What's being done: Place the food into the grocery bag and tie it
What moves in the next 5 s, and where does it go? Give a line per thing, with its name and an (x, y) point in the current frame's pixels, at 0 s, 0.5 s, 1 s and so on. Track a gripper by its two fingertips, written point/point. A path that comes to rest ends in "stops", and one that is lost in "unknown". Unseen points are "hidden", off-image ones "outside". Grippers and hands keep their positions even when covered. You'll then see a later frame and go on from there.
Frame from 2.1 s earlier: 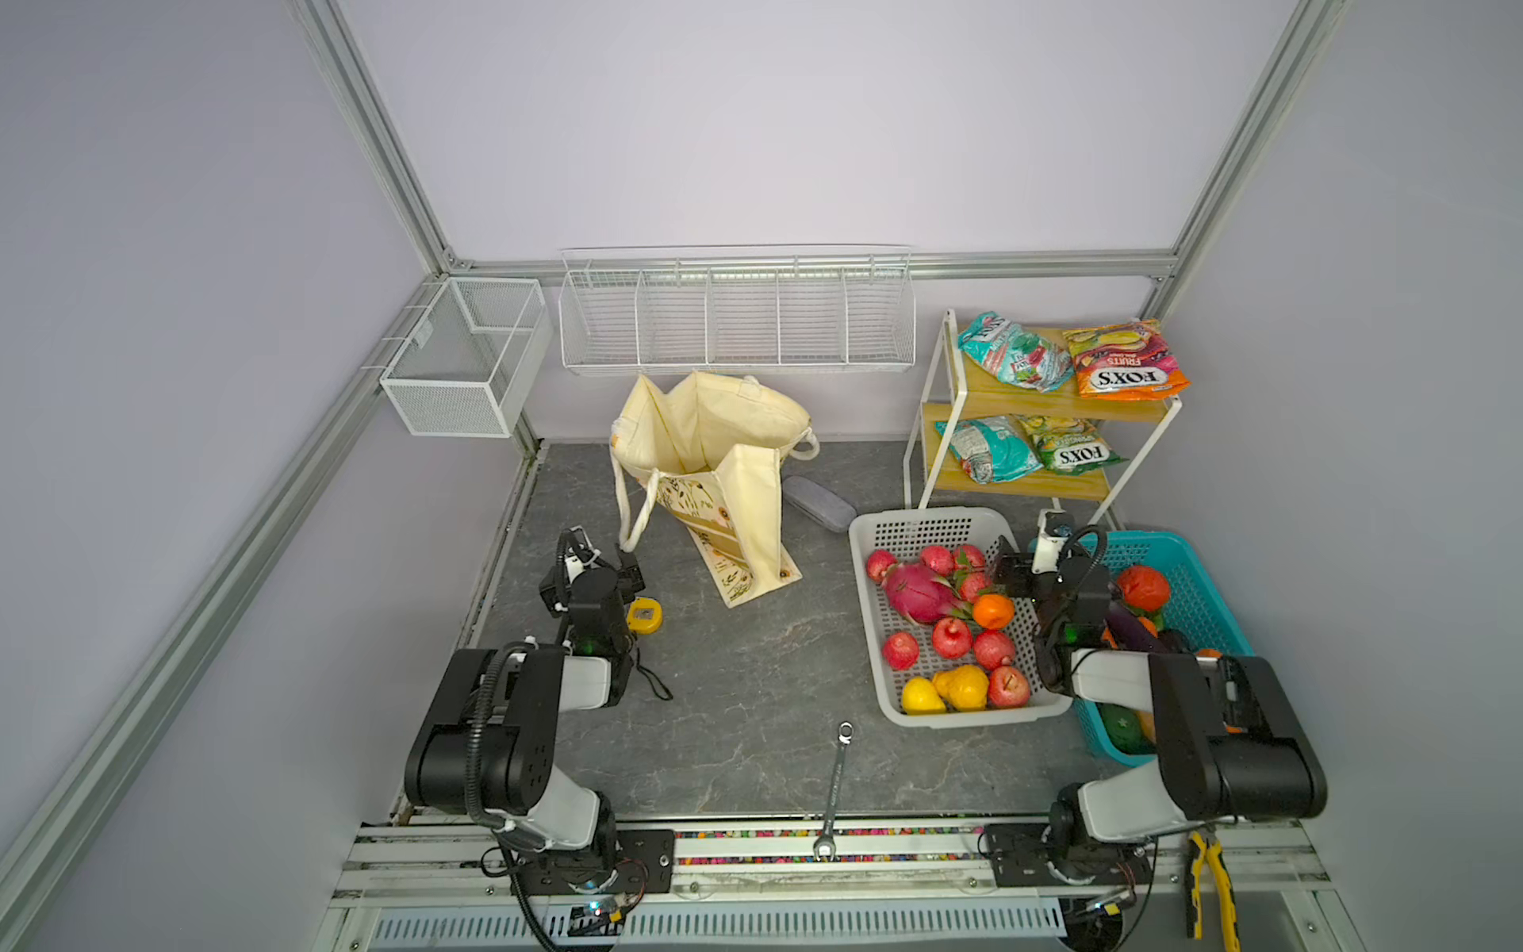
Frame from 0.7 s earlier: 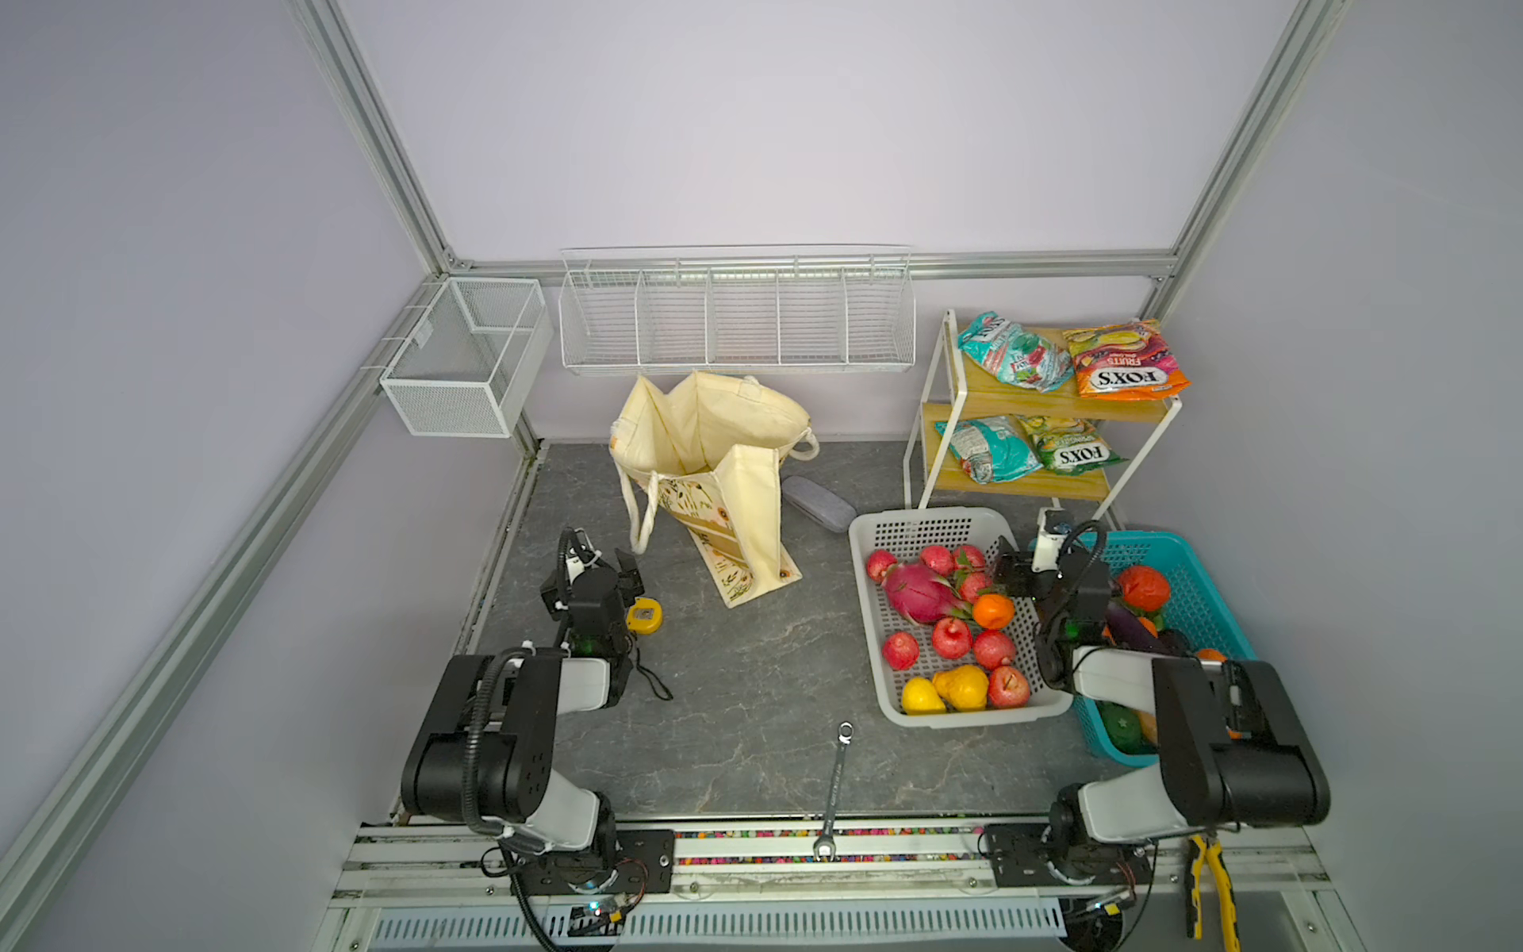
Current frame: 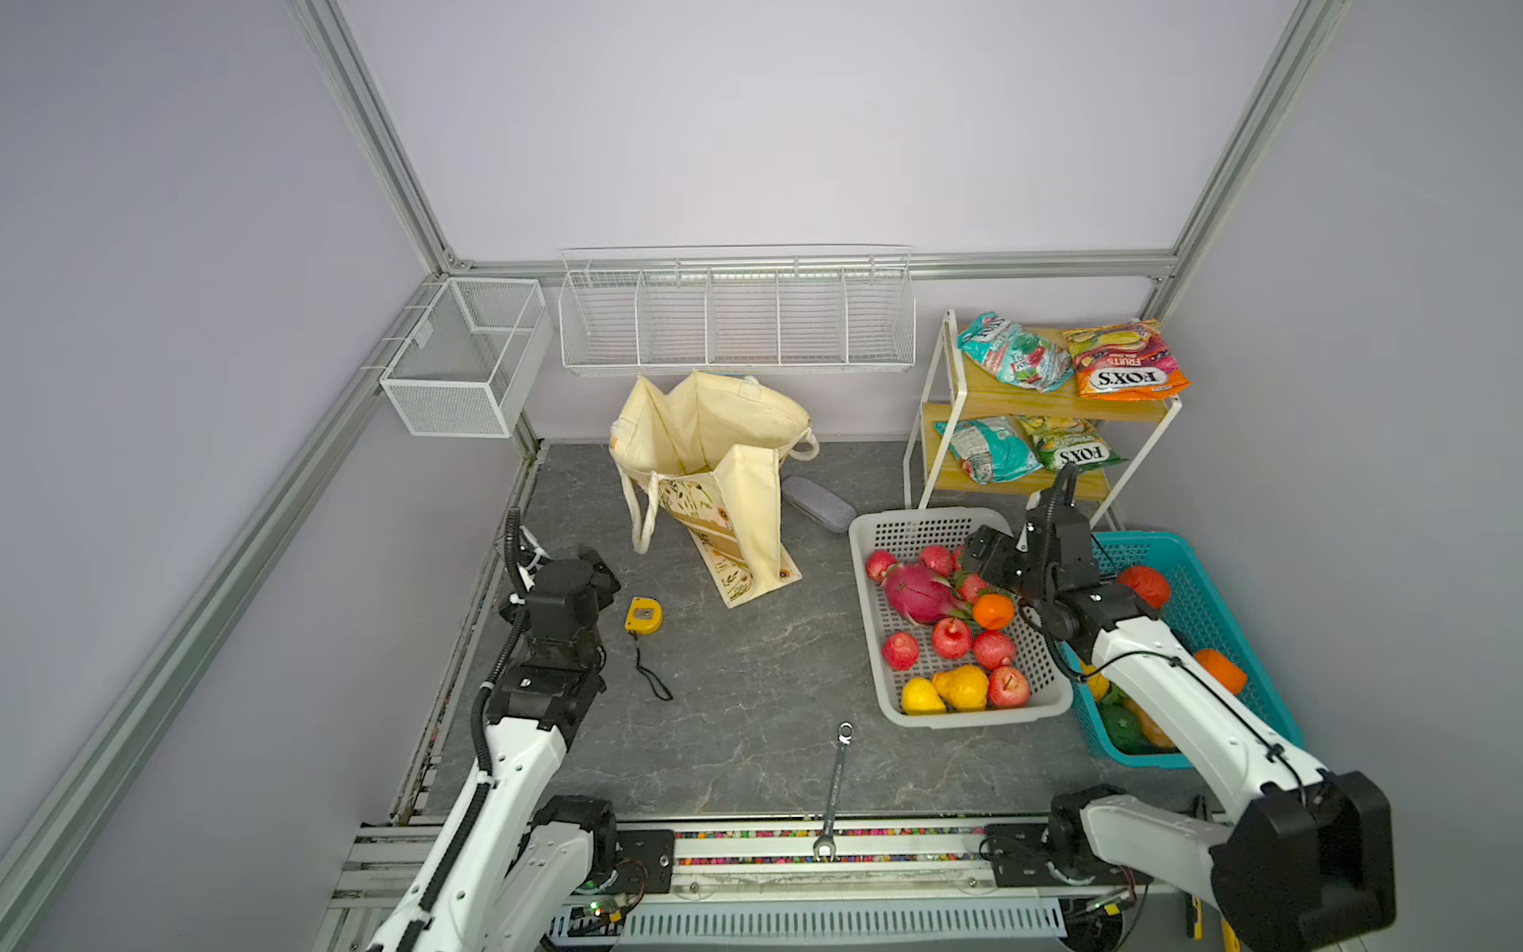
cream tote bag: (716, 471) (716, 471) (716, 471) (716, 471) (716, 471) (717, 472) (721, 479) (738, 515) (754, 551) (770, 585) (761, 595)
robot's left gripper: (527, 583)/(582, 549) (539, 537)/(588, 488) (589, 483)/(626, 438) (614, 470)/(643, 437) (628, 461)/(646, 445) (639, 463)/(641, 462) (642, 462)/(644, 461) (669, 460)/(671, 459) (702, 504)/(704, 504) (709, 538)/(711, 538) (703, 555)/(706, 555)
robot's right gripper: (967, 539)/(1017, 561) (917, 515)/(966, 536) (860, 488)/(911, 504) (829, 455)/(879, 470) (778, 429)/(825, 443) (787, 418)/(832, 436) (784, 427)/(799, 434) (787, 456)/(792, 458) (827, 501)/(832, 502) (827, 539)/(832, 540) (794, 558)/(827, 556)

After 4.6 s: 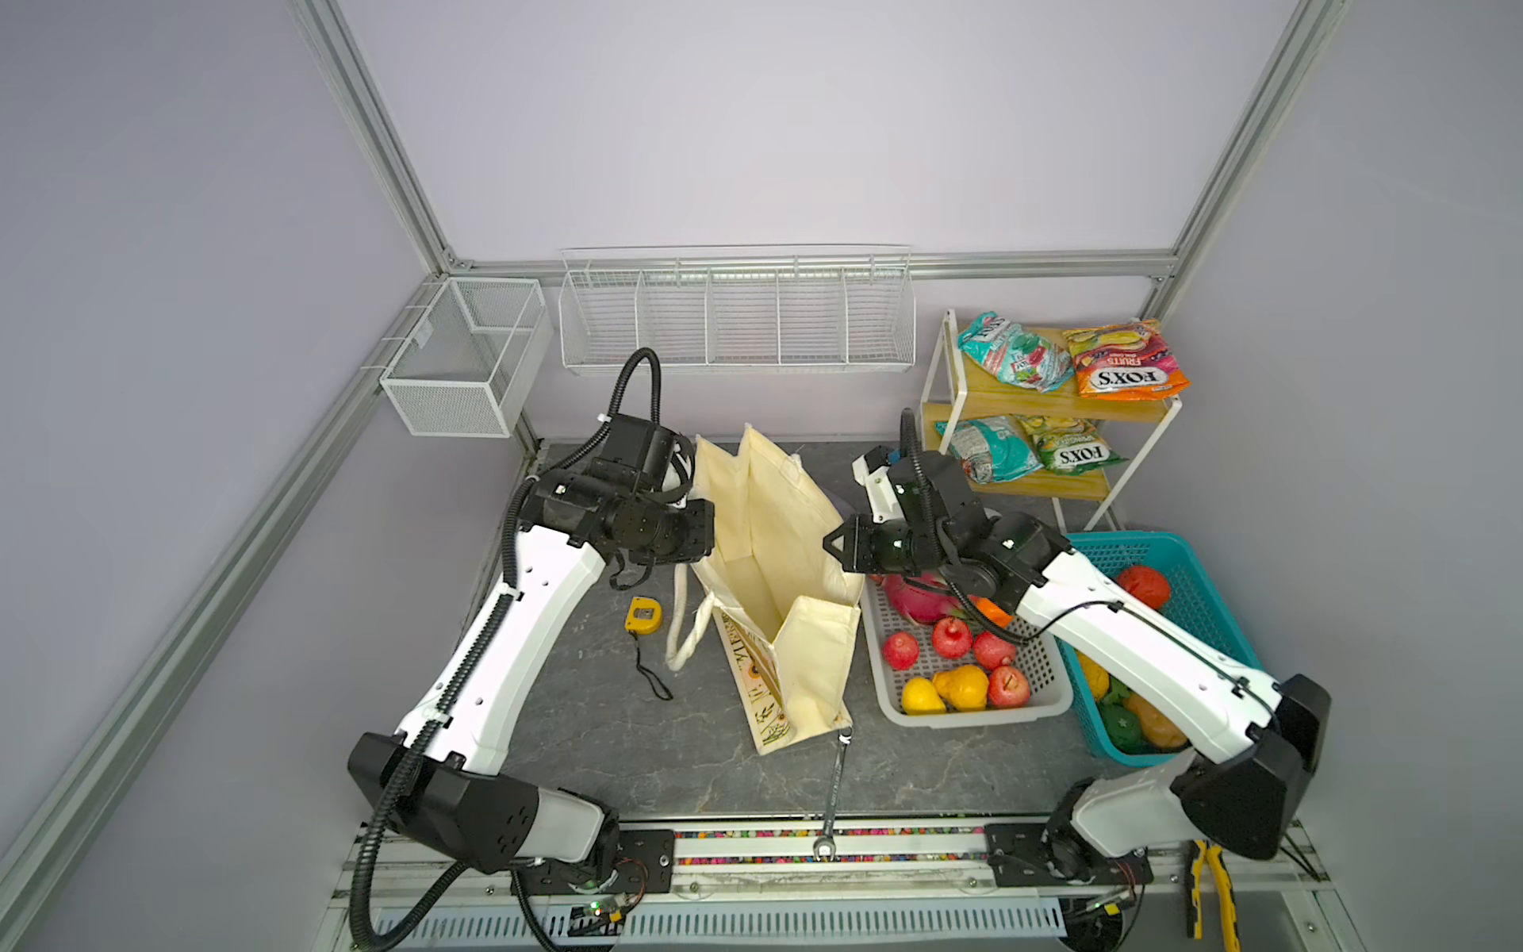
cream tote bag: (771, 588) (759, 597) (756, 597) (753, 598) (752, 594) (756, 548) (766, 523) (770, 533) (765, 561) (758, 590) (760, 591)
robot's left gripper: (711, 544)/(713, 544) (701, 558)/(703, 558) (672, 572)/(721, 565) (641, 590)/(710, 570) (658, 612)/(711, 586) (670, 524)/(672, 523) (608, 519)/(611, 518) (598, 531)/(601, 531) (654, 554)/(658, 553) (665, 562)/(676, 558) (658, 569)/(682, 559)
robot's right gripper: (823, 543)/(828, 544) (790, 547)/(833, 543) (795, 548)/(853, 536) (791, 560)/(844, 549) (786, 561)/(833, 551) (821, 503)/(823, 503) (910, 474)/(913, 473) (894, 484)/(897, 484) (848, 547)/(853, 547) (833, 548)/(840, 548) (821, 550)/(847, 550)

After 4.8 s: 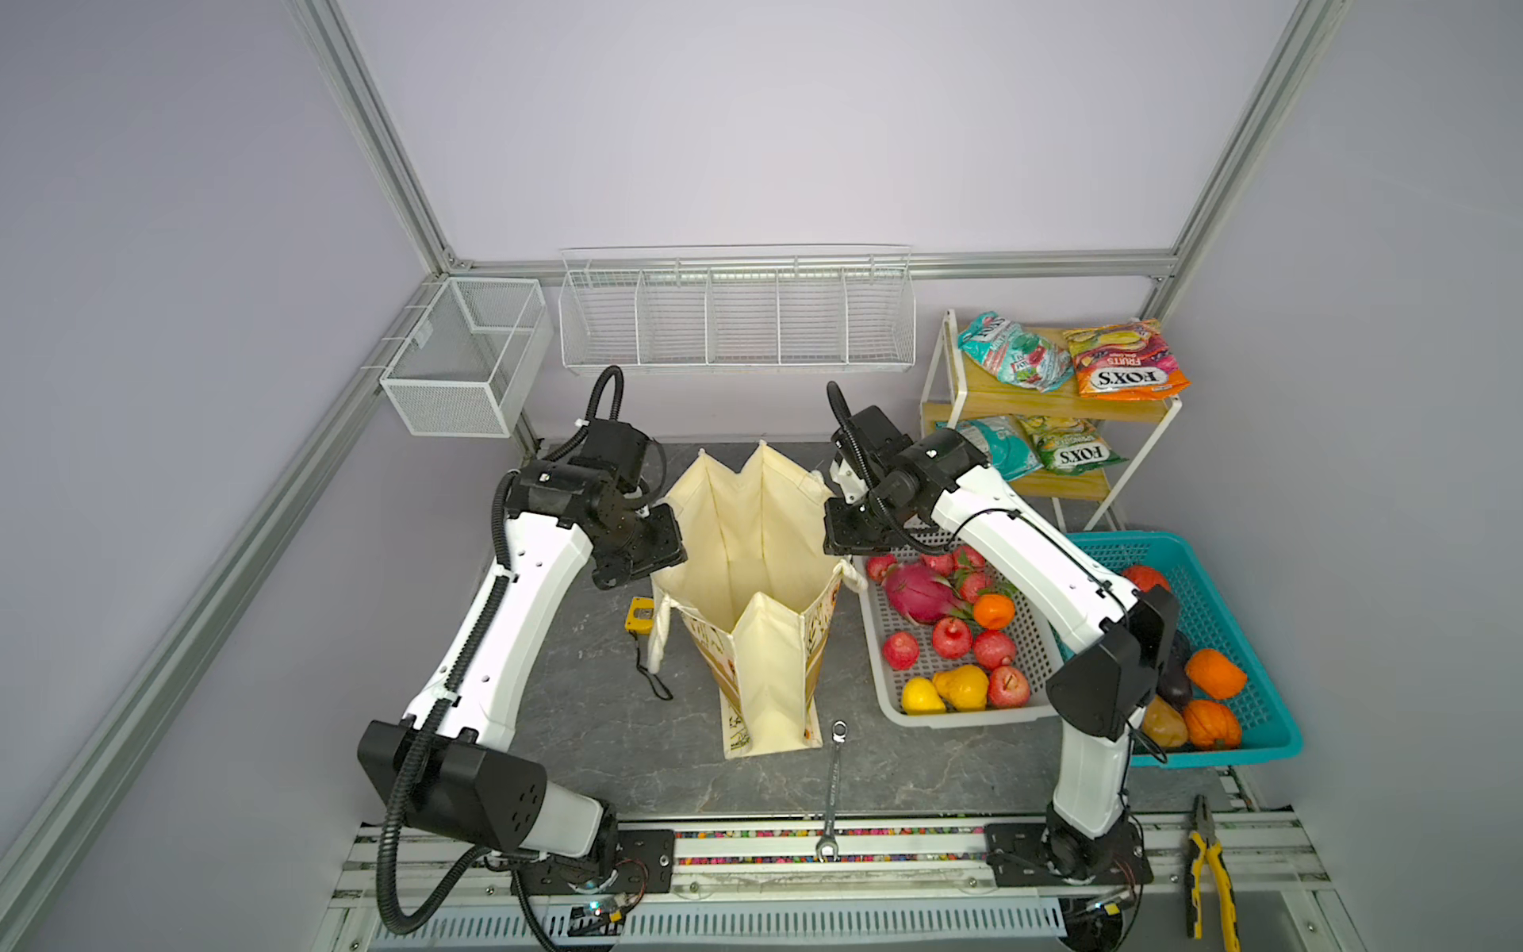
red apple: (899, 650) (899, 650) (899, 650) (899, 650) (899, 650) (899, 650) (899, 650) (899, 650) (897, 650) (898, 648) (911, 613)
robot's left gripper: (656, 569)/(686, 558) (662, 567)/(666, 566) (659, 568)/(661, 567) (659, 569)/(662, 569) (665, 575)/(667, 575) stops
robot's right gripper: (826, 550)/(845, 549) (813, 536)/(857, 536) (858, 473)/(911, 478) (932, 571)/(984, 587) (933, 625)/(979, 646) (922, 622)/(960, 648) (897, 624)/(933, 648) (881, 632)/(919, 657) (883, 636)/(921, 660) (888, 638)/(915, 656) (897, 606)/(925, 623)

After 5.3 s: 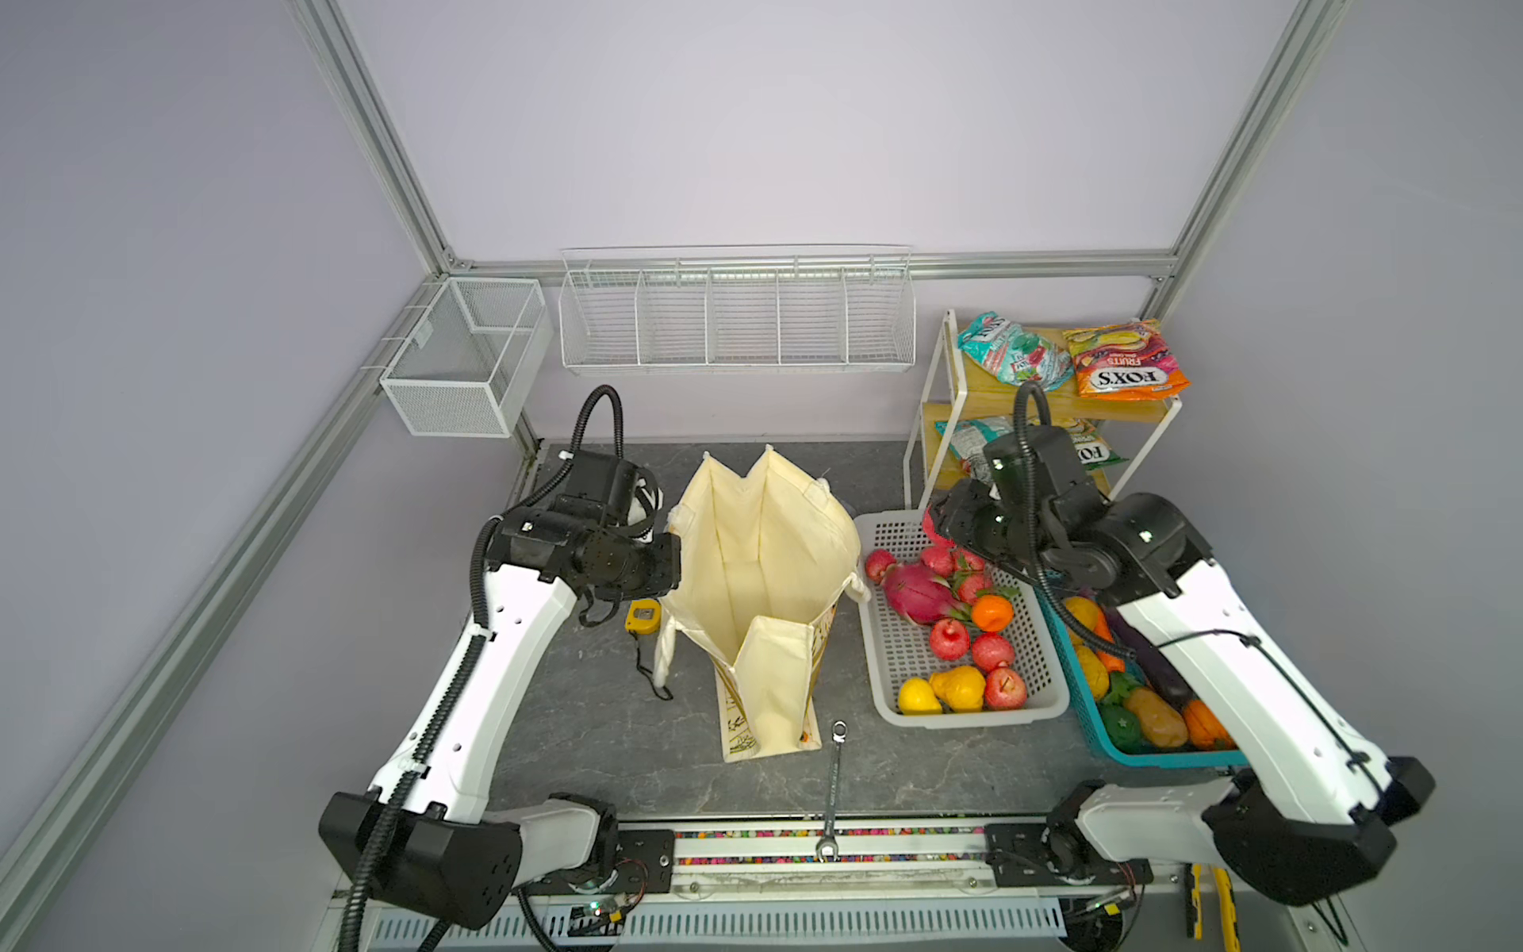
red apple: (940, 526) (757, 533) (759, 588) hidden hidden (747, 631) stops
robot's right gripper: (932, 508)/(961, 524) (745, 526)/(775, 523) (743, 584)/(771, 576) (738, 619)/(763, 609) (735, 634)/(767, 620) (717, 611)/(771, 592) (723, 518)/(783, 505) (780, 451)/(848, 432) (924, 495)/(994, 502) (936, 610)/(1000, 628) (915, 640)/(974, 639)

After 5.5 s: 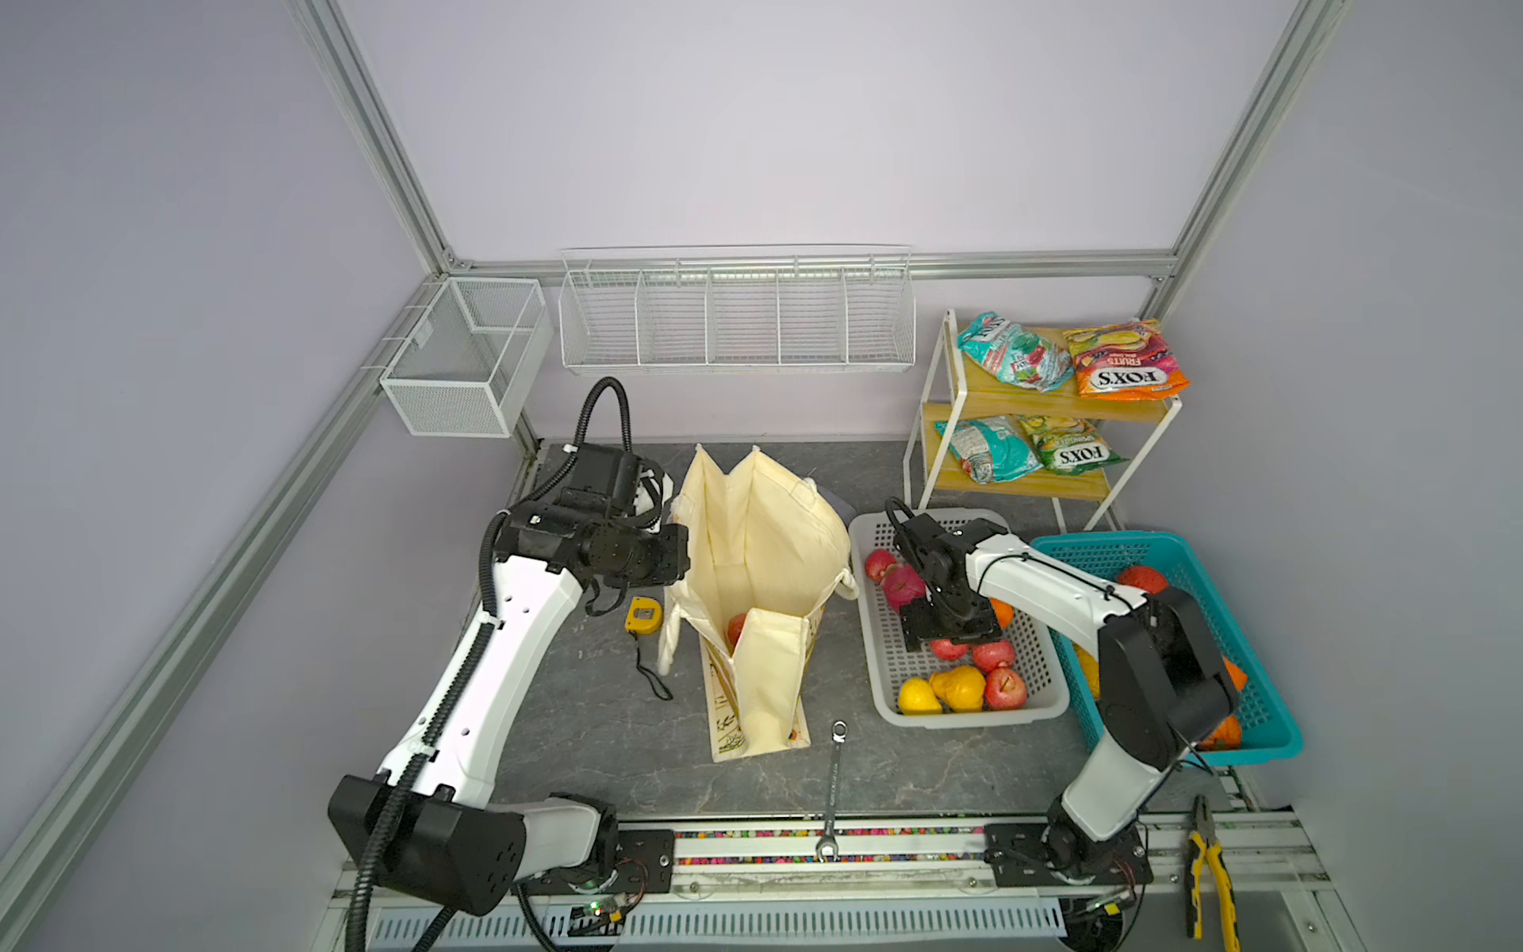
red apple: (947, 640) (947, 640) (946, 639) (946, 614) (931, 509) (816, 466) (773, 527) (768, 570) (774, 575) (770, 576) (748, 595)
robot's right gripper: (919, 648)/(974, 641) (920, 641)/(968, 635) (924, 639)/(963, 635) (930, 621)/(968, 620) (922, 498)/(959, 504) (806, 452)/(839, 456) (744, 523)/(779, 513) (754, 570)/(786, 555) (757, 576)/(788, 559) (755, 582)/(784, 565) (735, 585)/(764, 570)

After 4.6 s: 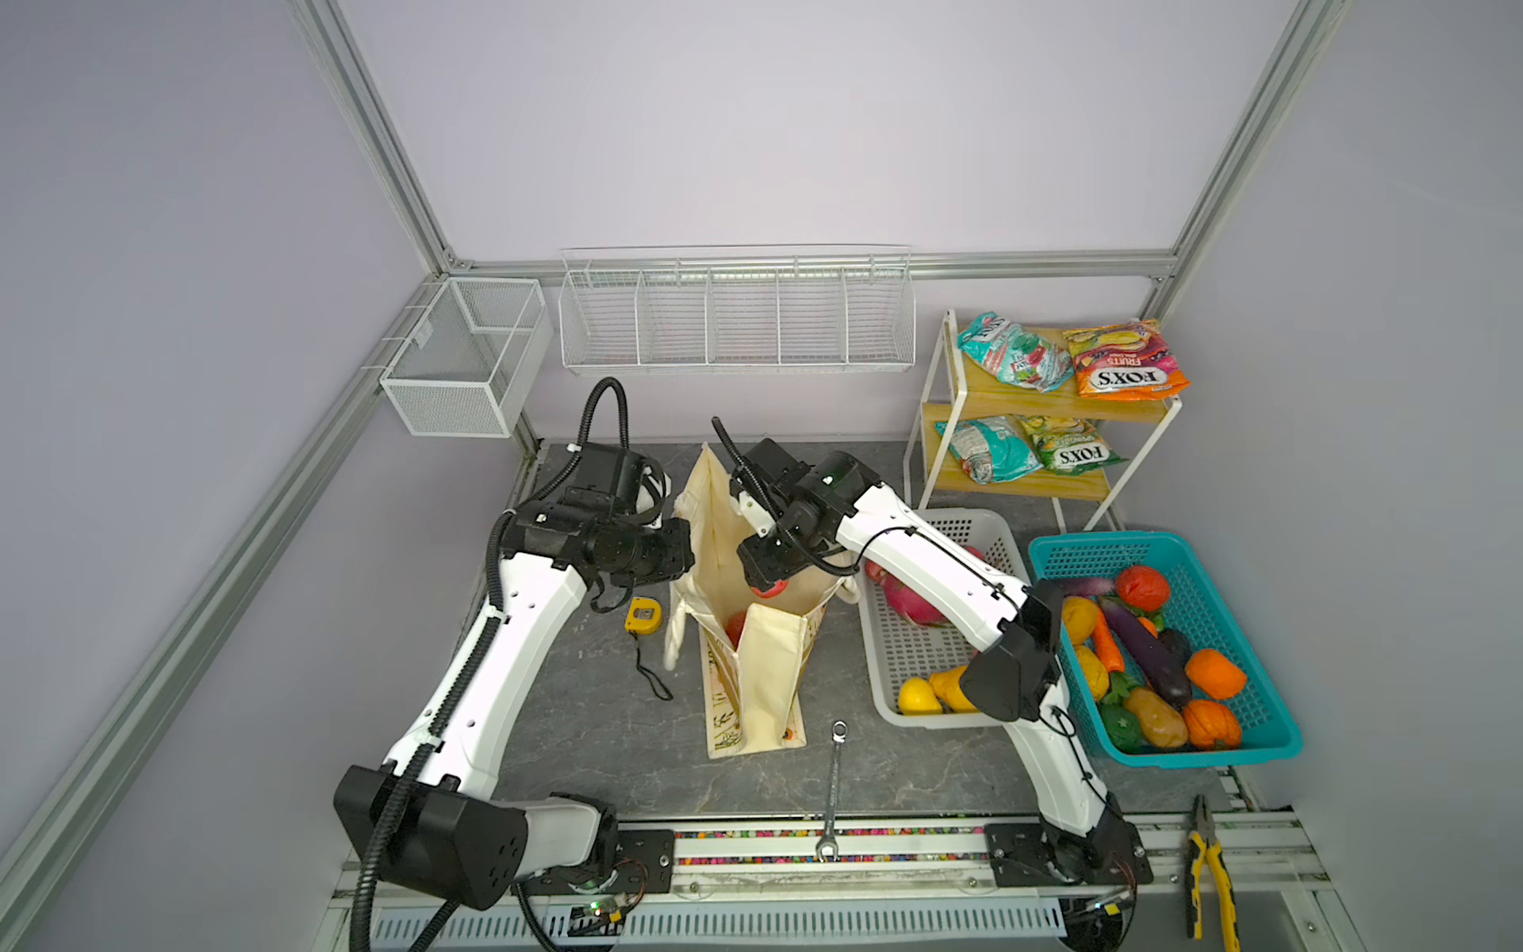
red apple: (769, 576) (742, 600) hidden (733, 595) stops
robot's right gripper: (751, 579)/(781, 562) (737, 597)/(766, 581) (732, 605)/(775, 584) (723, 530)/(783, 504) (849, 531)/(919, 516) (931, 610)/(1002, 613) (940, 627)/(1009, 642) (939, 629)/(1005, 654) (949, 630)/(1006, 668) (941, 645)/(990, 684) (942, 652)/(987, 693)

